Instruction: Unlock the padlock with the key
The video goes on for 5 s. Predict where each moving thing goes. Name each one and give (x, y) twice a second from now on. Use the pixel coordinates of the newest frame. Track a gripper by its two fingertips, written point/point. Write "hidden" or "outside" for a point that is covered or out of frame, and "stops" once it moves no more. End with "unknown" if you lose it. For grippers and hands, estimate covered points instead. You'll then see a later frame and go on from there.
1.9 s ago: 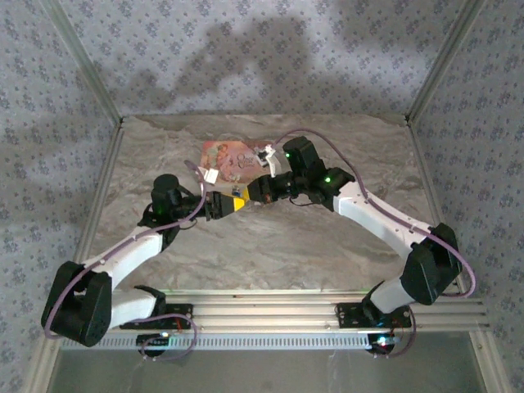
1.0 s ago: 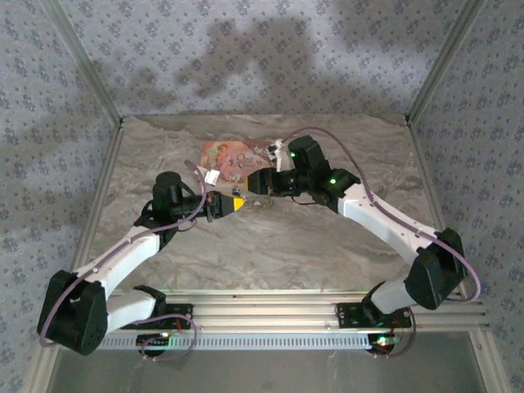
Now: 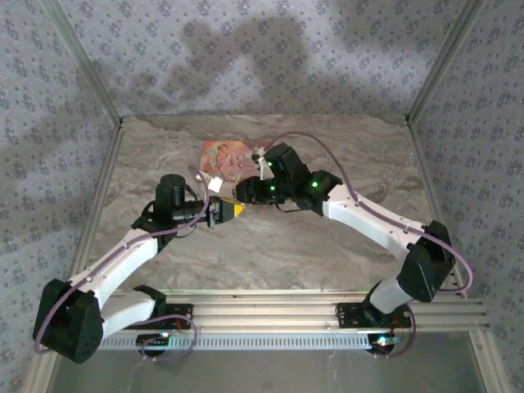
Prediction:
robot's left gripper: (241, 207)/(241, 207) (241, 208)/(241, 208) (230, 199)/(235, 203) (237, 198)/(240, 202) (240, 200)/(240, 200) (238, 208)/(238, 208) (235, 209)/(235, 209) (233, 210)/(234, 210) (234, 212)/(234, 213) (231, 209)/(237, 215) (220, 197)/(230, 204)
robot's right gripper: (236, 195)/(244, 195) (242, 200)/(243, 200) (239, 199)/(239, 199) (238, 192)/(238, 192) (235, 190)/(239, 189) (244, 186)/(254, 188) (237, 198)/(242, 200) (233, 195)/(239, 197) (234, 202)/(236, 202) (234, 200)/(234, 200) (240, 180)/(240, 180)

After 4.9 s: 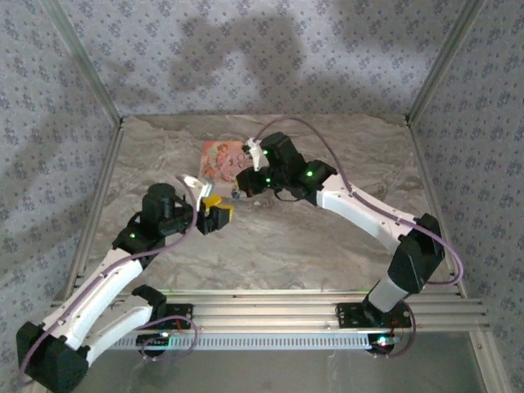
small silver key: hidden hidden hidden (240, 195) (239, 205) (238, 209) (238, 208) (239, 200) (239, 198) (238, 196) (218, 186)
robot's left gripper: (221, 200)/(232, 208) (232, 189)/(234, 193) (237, 188)/(237, 192) (239, 191)/(239, 192) (239, 200)/(240, 200) (238, 203)/(238, 203) (237, 204)/(238, 204) (235, 196)/(237, 198) (236, 196)/(237, 197) (236, 195)/(236, 195) (217, 191)/(217, 191)
robot's right gripper: (237, 182)/(237, 182) (237, 183)/(237, 183) (234, 185)/(234, 185) (234, 181)/(234, 181) (241, 183)/(248, 178) (236, 196)/(242, 192) (237, 195)/(237, 195) (240, 189)/(240, 189) (239, 188)/(239, 188) (237, 187)/(237, 187) (237, 173)/(245, 173)

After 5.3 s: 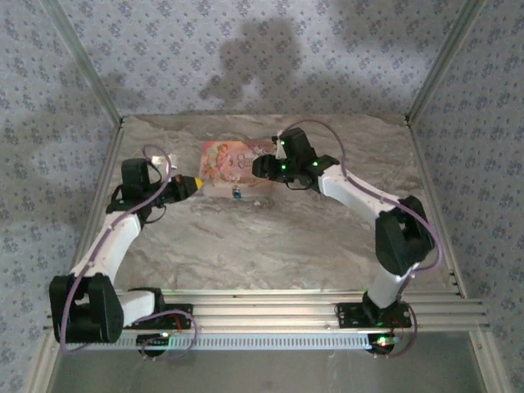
pink illustrated box: (237, 169) (237, 169) (247, 172) (260, 183) stops
small blue padlock: (237, 193) (237, 193) (246, 198) (258, 210) (256, 210) hidden hidden hidden hidden hidden hidden
small silver key: (205, 182) (192, 172) (208, 173) (219, 189) (206, 193) (221, 219) (223, 225) (224, 229) stops
robot's left gripper: (200, 183)/(200, 183) (188, 170)/(189, 170) (204, 172)/(205, 172) (216, 189)/(216, 189) (203, 195)/(203, 195) (218, 224)/(218, 224) (220, 229)/(220, 229) (220, 233)/(220, 233) stops
robot's right gripper: (254, 169)/(266, 172) (262, 168)/(277, 171) (269, 175)/(282, 177) (286, 190)/(302, 192) (268, 214)/(285, 214) (250, 210)/(265, 211) (254, 209)/(268, 211) (257, 206)/(267, 208) (256, 204)/(269, 206) (253, 204)/(264, 205) (256, 210)/(260, 210)

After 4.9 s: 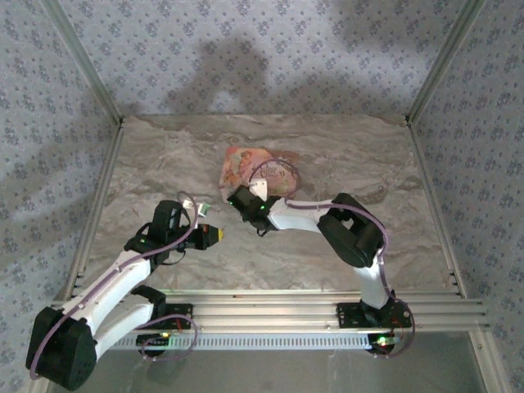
pink illustrated box: (258, 178) (264, 188) (258, 188) stops
small silver key: (224, 230) (232, 237) (236, 234) (238, 229) (240, 224) (241, 222) (243, 219) (245, 216) (246, 213) stops
robot's left gripper: (221, 234)/(221, 234) (227, 240)/(227, 240) (234, 238)/(234, 238) (235, 232)/(235, 232) (236, 230)/(236, 230) (237, 227)/(237, 227) (240, 223)/(240, 223) (243, 222)/(243, 222) (241, 217)/(241, 217) (243, 212)/(243, 212) (244, 213)/(244, 213)
robot's right gripper: (254, 206)/(258, 206) (262, 217)/(265, 216) (256, 219)/(259, 219) (254, 213)/(257, 213) (252, 209)/(255, 210) (251, 207)/(255, 208) (249, 204)/(252, 206) stops

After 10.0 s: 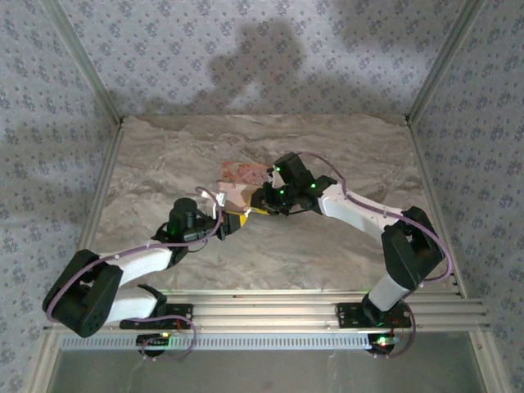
small silver key: (248, 213) (250, 211) (252, 211) (253, 213) (254, 220) (255, 226) (255, 228) (255, 228) (255, 228) (254, 228) (251, 221)
robot's left gripper: (245, 217)/(245, 217) (247, 216)/(247, 216) (249, 213)/(249, 213) (252, 215)/(252, 215) (253, 225)/(253, 225) (253, 227)/(253, 227) (253, 229)/(253, 229) (254, 230)/(254, 230) (255, 230)/(255, 231) (249, 230)/(253, 231) (243, 227)/(248, 226)
robot's right gripper: (251, 206)/(254, 207) (250, 206)/(254, 207) (250, 206)/(253, 207) (253, 208)/(256, 210) (254, 218)/(257, 219) (251, 219)/(259, 223) (256, 217)/(268, 223) (255, 216)/(268, 223) (257, 218)/(264, 222) (256, 218)/(257, 219) (257, 218)/(257, 218)

